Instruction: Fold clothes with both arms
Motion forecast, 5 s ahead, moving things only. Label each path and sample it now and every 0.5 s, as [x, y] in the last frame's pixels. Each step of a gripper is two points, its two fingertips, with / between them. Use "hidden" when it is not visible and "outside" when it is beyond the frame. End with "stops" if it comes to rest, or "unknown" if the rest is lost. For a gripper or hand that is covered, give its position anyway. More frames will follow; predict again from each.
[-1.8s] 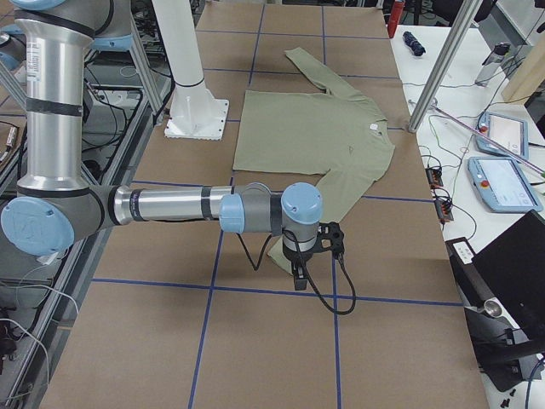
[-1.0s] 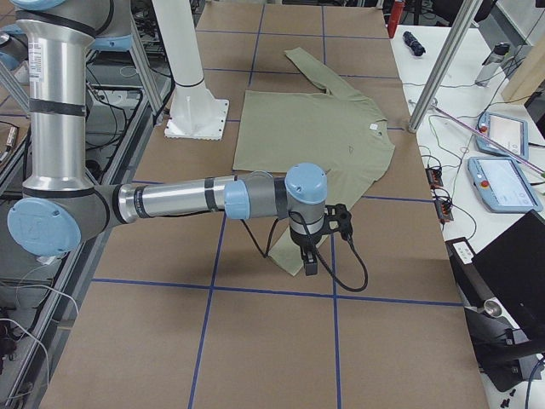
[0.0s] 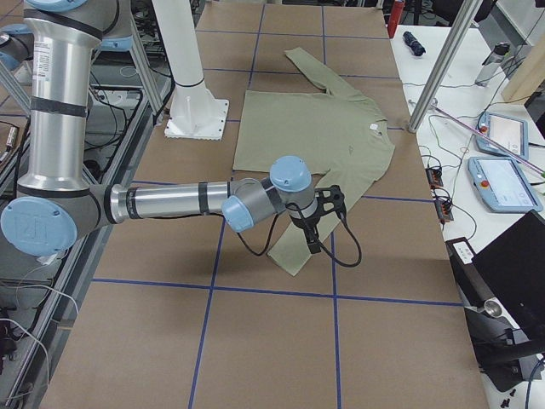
robot's right gripper: [311, 222]/[318, 248] [306, 231]/[306, 255] [304, 248]/[303, 265] [299, 258]/[298, 274] [297, 259]/[296, 275] [295, 262]/[294, 278] [294, 264]/[293, 279] [296, 265]/[295, 273] [302, 257]/[302, 257] [309, 227]/[309, 227] [321, 182]/[321, 182]

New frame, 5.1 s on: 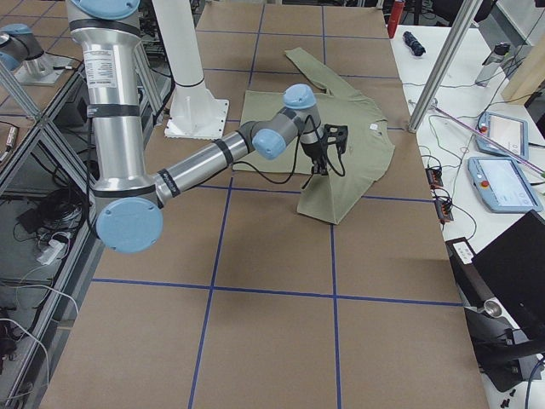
robot's left gripper: outside outside outside outside outside outside outside outside [319, 14]/[310, 21] [306, 32]/[295, 39] [300, 41]/[289, 48]
robot's right gripper: [324, 176]/[324, 176] [345, 125]/[344, 125] [358, 88]/[358, 88] [344, 85]/[344, 86] [340, 78]/[340, 78] [342, 76]/[341, 80] [349, 70]/[345, 83] [359, 74]/[357, 87] [362, 101]/[365, 116] [356, 142]/[363, 162] [340, 161]/[347, 183]

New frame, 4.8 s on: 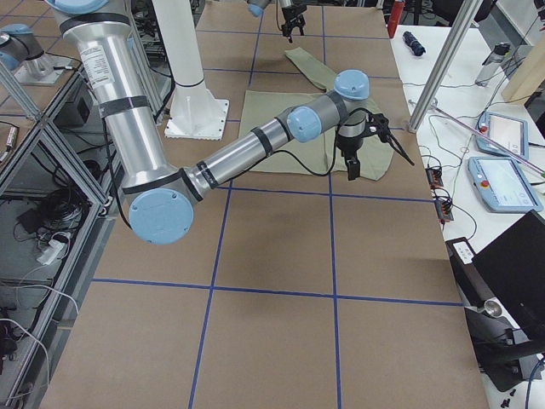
robot's left gripper: [302, 38]/[291, 44] [297, 45]/[286, 52] [294, 49]/[283, 56] [291, 51]/[283, 56] [289, 53]/[284, 56] [290, 53]/[289, 54] [313, 49]/[312, 49] [338, 55]/[338, 55] [348, 81]/[348, 81] [339, 114]/[339, 114] [321, 136]/[321, 136]
robot's right gripper: [345, 156]/[352, 178] [338, 164]/[344, 186] [337, 165]/[343, 187] [337, 165]/[343, 188] [337, 165]/[343, 187] [337, 167]/[343, 189] [330, 184]/[338, 207] [321, 206]/[331, 231] [319, 213]/[328, 238] [317, 215]/[326, 241] [315, 217]/[324, 243]

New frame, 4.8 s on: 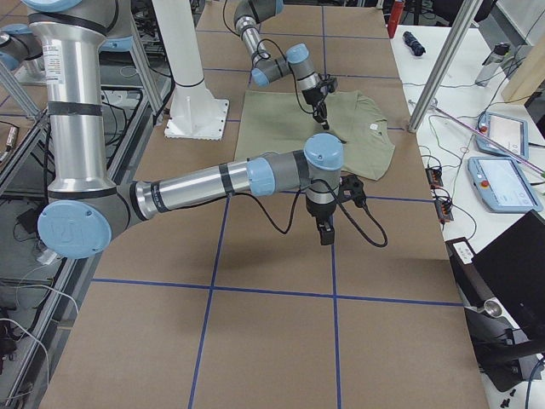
robot's left gripper: [327, 130]/[326, 130] [317, 139]/[317, 140] [319, 134]/[314, 140] [329, 103]/[322, 112] [333, 65]/[323, 74] [332, 53]/[322, 62] stops
robot's right gripper: [316, 216]/[324, 242] [315, 217]/[324, 243] [317, 213]/[326, 239] [331, 178]/[340, 201] [332, 131]/[337, 148] [322, 122]/[325, 134] [320, 129]/[323, 138] [323, 139]/[326, 146] [324, 141]/[326, 146] [325, 144]/[325, 144] [329, 147]/[329, 147]

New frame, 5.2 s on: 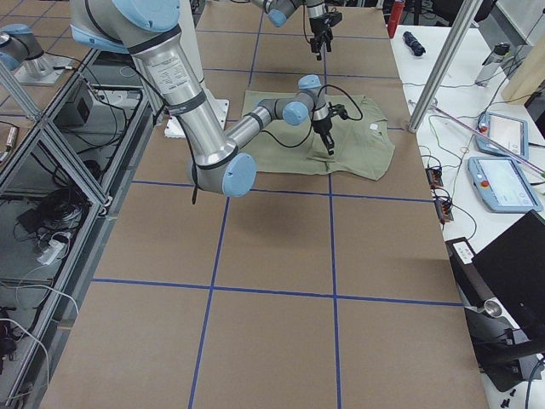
robot's left gripper: [328, 54]/[319, 62] [329, 54]/[320, 62] [325, 55]/[318, 62] [295, 67]/[293, 73] [274, 79]/[274, 83] [260, 85]/[260, 90] [249, 89]/[249, 95] [247, 91]/[248, 96] [247, 93]/[248, 96] [248, 93]/[248, 93] [252, 83]/[252, 83]
robot's right gripper: [331, 154]/[331, 154] [332, 165]/[333, 165] [324, 148]/[328, 158] [294, 131]/[292, 148] [271, 134]/[266, 153] [264, 136]/[259, 155] [264, 136]/[259, 155] [264, 136]/[258, 155] [264, 136]/[258, 155] [263, 140]/[257, 158] [257, 152]/[248, 167]

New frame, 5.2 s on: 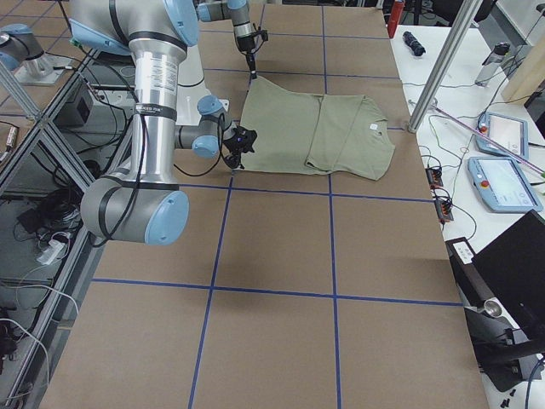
olive green long-sleeved shirt: [313, 133] [313, 133] [313, 132] [311, 131] [304, 128] [298, 126] [297, 129] [307, 132] [312, 134] stops
robot's left gripper: [254, 80]/[254, 80] [258, 77]/[258, 77] [258, 77]/[258, 77] [258, 77]/[258, 77] [257, 75]/[258, 75] [240, 48]/[240, 48] [250, 56]/[250, 56] [289, 61]/[289, 61] [318, 65]/[318, 66] [334, 84]/[334, 84] [339, 87]/[339, 87]
robot's right gripper: [253, 153]/[244, 168] [244, 158]/[235, 171] [241, 160]/[234, 172] [239, 163]/[236, 169] [236, 156]/[235, 156] [219, 125]/[219, 126] [240, 116]/[240, 117] [284, 117]/[284, 118] [318, 126]/[318, 127] [340, 148]/[340, 149] [348, 159]/[348, 160]

